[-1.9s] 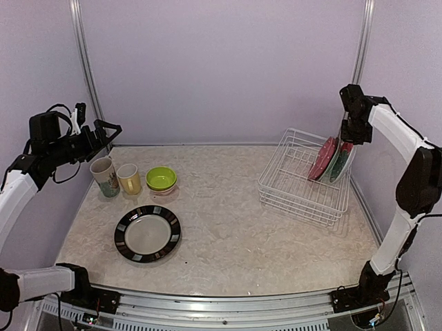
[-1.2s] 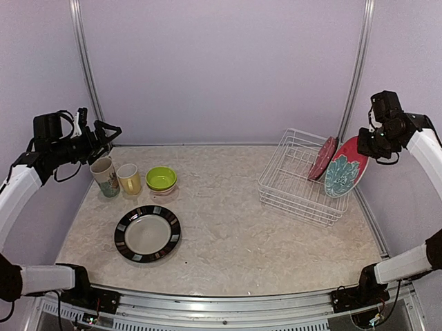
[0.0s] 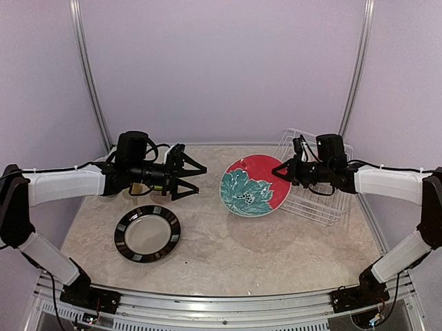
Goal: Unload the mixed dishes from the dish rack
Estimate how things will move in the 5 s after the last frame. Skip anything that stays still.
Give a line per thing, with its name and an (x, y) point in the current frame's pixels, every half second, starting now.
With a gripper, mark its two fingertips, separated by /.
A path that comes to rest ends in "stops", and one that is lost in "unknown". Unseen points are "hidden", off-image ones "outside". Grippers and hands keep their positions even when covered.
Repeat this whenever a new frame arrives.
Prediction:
red plate with teal flower: (256, 185) (237, 187) (225, 188) (217, 190) (185, 205) (158, 217) (148, 223) (148, 226) (146, 231) stops
robot's left gripper: (198, 189)/(205, 170) (196, 198)/(206, 181) (197, 194)/(201, 185) (193, 193)/(193, 191) (160, 208)/(161, 207) (131, 221)/(132, 220) (128, 227)/(129, 226) (126, 233)/(128, 230) (120, 242)/(129, 231) (110, 242)/(127, 222) (107, 218)/(122, 197)
robot's right gripper: (273, 171)/(273, 172) (252, 172)/(252, 172) (241, 173)/(242, 174) (234, 175)/(235, 176) (229, 162)/(239, 169) (230, 164)/(243, 170) (232, 166)/(246, 172) (232, 166)/(246, 172) (232, 166)/(246, 172) (232, 166)/(246, 172) (236, 165)/(250, 171)

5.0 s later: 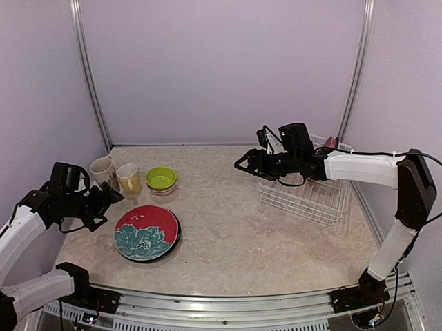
robot's left gripper: (107, 218)/(122, 197) (123, 152)/(139, 135) (145, 144)/(164, 136) (137, 142)/(155, 135) (128, 138)/(144, 128) (128, 138)/(144, 128) (128, 138)/(145, 129) (129, 139)/(146, 131) (129, 139)/(146, 131) (129, 139)/(146, 130) (126, 138)/(142, 128)
robot's right gripper: (236, 165)/(250, 171) (239, 164)/(254, 170) (253, 165)/(270, 169) (303, 149)/(325, 155) (333, 137)/(352, 144) (338, 141)/(350, 145) (337, 145)/(344, 147) (338, 149)/(341, 150) (340, 148)/(342, 149) (341, 145)/(342, 145) (344, 141)/(345, 141)

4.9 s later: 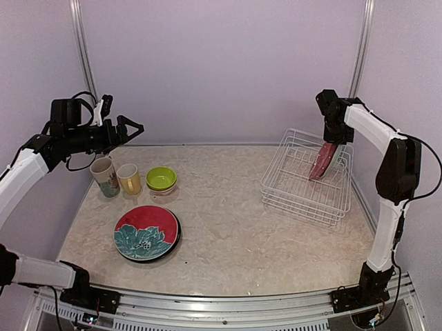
pale green plate with dark flower: (331, 159) (337, 163) (340, 168) (334, 168) (329, 167) (322, 158) (307, 147) (255, 163) (223, 176) (211, 179) (190, 189)
pink polka-dot plate: (323, 159) (323, 159) (322, 158) (318, 156) (315, 154) (317, 155) (320, 157) stops
robot's left gripper: (126, 138)/(142, 129) (126, 138)/(141, 127) (128, 139)/(142, 128) (130, 141)/(145, 129) (146, 150)/(164, 141) (149, 160)/(167, 148) (165, 169)/(177, 151) (191, 185)/(199, 163) (196, 191)/(202, 174) (189, 189)/(190, 185) (168, 198)/(169, 197)
robot's right gripper: (343, 141)/(344, 141) (351, 141)/(352, 141) (356, 152)/(357, 152) (355, 158)/(357, 159) (349, 157)/(350, 157) (349, 145)/(350, 146) (330, 140)/(330, 141) (277, 154)/(277, 155) (243, 167)/(243, 167) (230, 169)/(231, 170) (221, 160)/(227, 168)

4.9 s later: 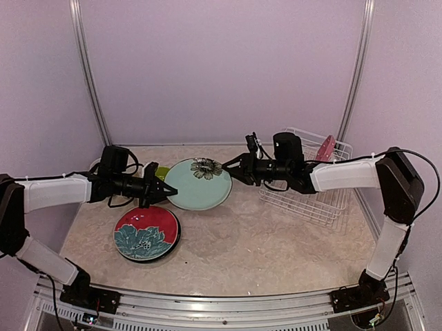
pale green plate with dark flower: (198, 184) (167, 205) (149, 217) (145, 220) (145, 223) (144, 229) stops
robot's left gripper: (176, 194)/(176, 192) (149, 214)/(150, 213) (127, 225)/(127, 224) (127, 228)/(128, 227) (126, 233)/(129, 229) (123, 242)/(132, 227) (119, 244)/(134, 221) (109, 238)/(125, 215) (96, 178)/(113, 158) (113, 128)/(129, 111) (122, 136)/(140, 127)
robot's right gripper: (223, 167)/(227, 172) (220, 157)/(228, 165) (222, 161)/(230, 168) (223, 163)/(233, 170) (223, 163)/(233, 170) (224, 163)/(233, 170) (226, 163)/(242, 171) (238, 156)/(259, 162) (271, 153)/(287, 163) (308, 146)/(331, 157) (330, 141)/(355, 152)

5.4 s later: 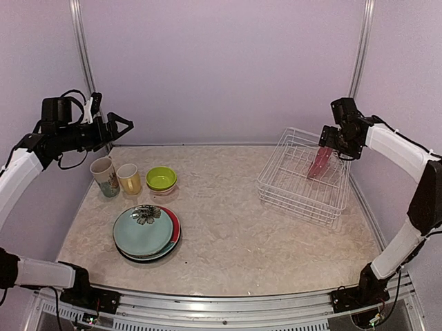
pink polka-dot plate: (321, 157) (321, 157) (321, 157) (322, 158) (323, 156) (324, 150) (325, 151) (329, 152) (308, 156) (274, 168) (240, 175)
robot's left gripper: (116, 135)/(132, 125) (113, 135)/(130, 125) (116, 135)/(133, 126) (116, 135)/(133, 126) (113, 133)/(131, 125) (110, 132)/(126, 123) (110, 132)/(125, 122) (113, 135)/(128, 123) (129, 144)/(143, 132) (156, 164)/(171, 153) (180, 186)/(190, 168)
robot's right gripper: (326, 141)/(351, 150) (320, 147)/(340, 154) (323, 150)/(336, 155) (328, 151)/(333, 153) (329, 150)/(333, 152) (331, 140)/(335, 141) (331, 140)/(335, 140) (340, 143)/(344, 144) (328, 145)/(331, 147) (295, 163)/(298, 165) (259, 173)/(262, 175)

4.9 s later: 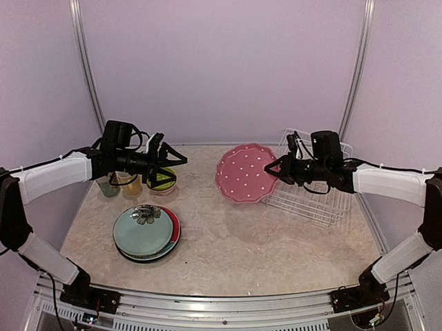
pink polka-dot plate: (247, 173) (221, 183) (204, 186) (194, 189) (189, 188) (177, 199) (163, 211) (151, 218) (140, 222) (142, 222) (139, 228)
robot's left gripper: (176, 177)/(186, 161) (184, 194)/(196, 179) (178, 197)/(184, 191) (171, 195)/(175, 189) (167, 193)/(172, 186) (162, 190)/(165, 187) (143, 213)/(145, 209) (121, 223)/(124, 219) (117, 225)/(120, 221) (118, 225)/(122, 220) (112, 234)/(126, 215)
robot's right gripper: (265, 169)/(268, 171) (239, 178)/(241, 180) (223, 181)/(225, 184) (212, 184)/(214, 186) (208, 184)/(209, 186) (204, 184)/(206, 187) (196, 174)/(205, 185) (197, 179)/(209, 188) (199, 180)/(212, 188) stops

